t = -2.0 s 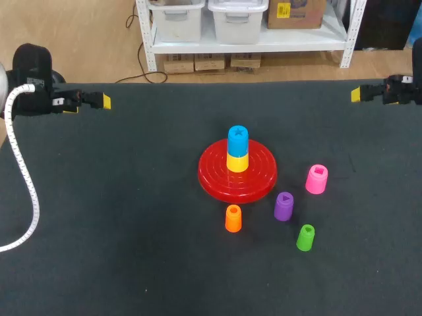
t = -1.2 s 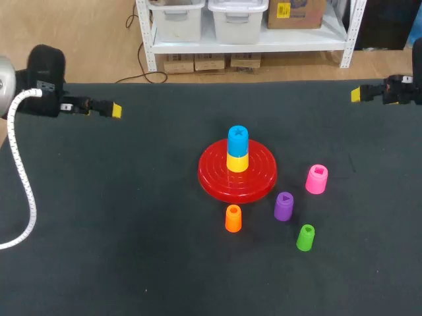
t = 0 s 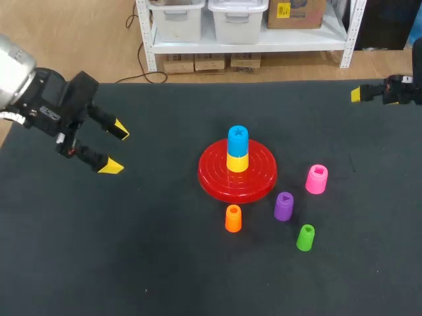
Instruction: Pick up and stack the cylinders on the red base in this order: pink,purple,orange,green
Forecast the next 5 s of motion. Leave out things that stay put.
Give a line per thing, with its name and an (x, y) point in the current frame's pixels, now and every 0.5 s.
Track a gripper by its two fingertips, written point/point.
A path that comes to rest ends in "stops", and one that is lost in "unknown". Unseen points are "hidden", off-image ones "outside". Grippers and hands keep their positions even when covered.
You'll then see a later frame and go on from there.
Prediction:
robot's left gripper: (126, 137)/(120, 168) (134, 140)/(126, 172) (136, 144)/(126, 176) stops
robot's right gripper: (354, 98)/(383, 100) (354, 98)/(383, 100) (354, 98)/(383, 100) (347, 103)/(377, 99) (326, 140)/(354, 119) (317, 158)/(340, 128) (315, 164)/(339, 137) (313, 174)/(337, 148) (310, 182)/(333, 155) stops

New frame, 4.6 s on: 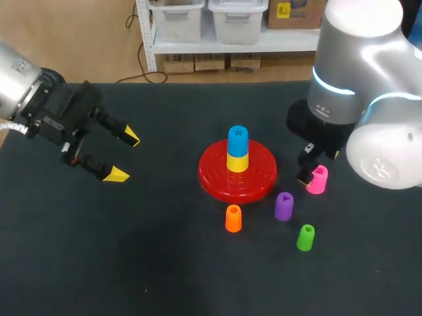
pink cylinder: (316, 179) (318, 178) (319, 177) (306, 161) (291, 140) (275, 120) (254, 118) (245, 118) (241, 120) stops
robot's right gripper: (307, 182)/(330, 157) (307, 182)/(331, 158) (314, 175)/(324, 165) (314, 169)/(325, 159) (315, 117)/(326, 105) (274, 112)/(281, 98) (247, 118)/(252, 105) (239, 118)/(244, 105) (235, 119)/(240, 106) (233, 123)/(238, 110) (235, 117)/(240, 104)

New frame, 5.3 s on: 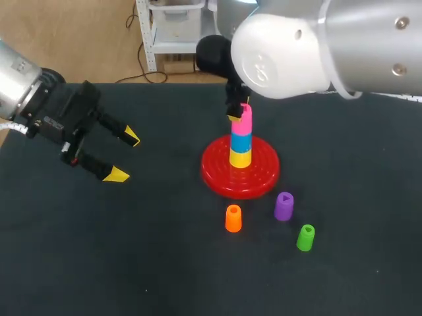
robot's right gripper: (236, 118)/(242, 106) (237, 123)/(242, 110) (237, 123)/(243, 111) (234, 125)/(246, 103) (273, 110)/(299, 80) (296, 151)/(322, 123) (289, 175)/(312, 147) (282, 190)/(306, 162) (279, 198)/(303, 172) (278, 204)/(302, 180) (277, 208)/(301, 185)

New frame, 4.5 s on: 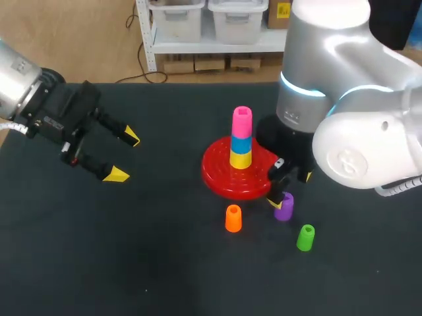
purple cylinder: (284, 207) (284, 207) (284, 207) (284, 207) (287, 198) (294, 175) (299, 147) (292, 102) (268, 100) (258, 101) (250, 101)
robot's right gripper: (278, 204)/(302, 180) (277, 208)/(301, 185) (276, 210)/(301, 186) (275, 211)/(300, 188) (282, 203)/(293, 194) (283, 199)/(292, 190) (299, 142)/(309, 131) (292, 97)/(298, 84) (264, 101)/(269, 89) (255, 101)/(259, 89) (249, 99)/(253, 88)

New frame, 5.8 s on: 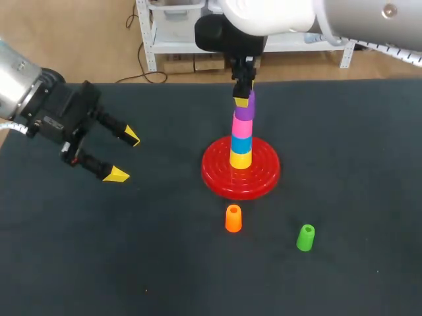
robot's right gripper: (244, 104)/(247, 93) (243, 101)/(247, 91) (242, 102)/(246, 92) (243, 106)/(247, 95) (240, 109)/(243, 98) (240, 111)/(244, 100) (239, 106)/(243, 95) (243, 98)/(260, 67) (283, 115)/(307, 84) (298, 145)/(323, 115) (293, 156)/(315, 125)

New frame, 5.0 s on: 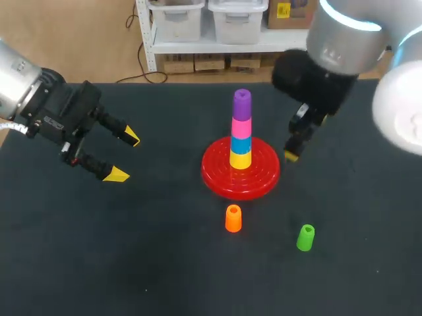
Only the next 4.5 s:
robot's right gripper: (293, 156)/(315, 125) (247, 205)/(262, 172) (231, 221)/(246, 186) (232, 227)/(246, 193) (230, 232)/(244, 199) (229, 233)/(243, 201) (227, 231)/(242, 198) (229, 232)/(244, 198) (231, 225)/(239, 208) (232, 223)/(237, 212)

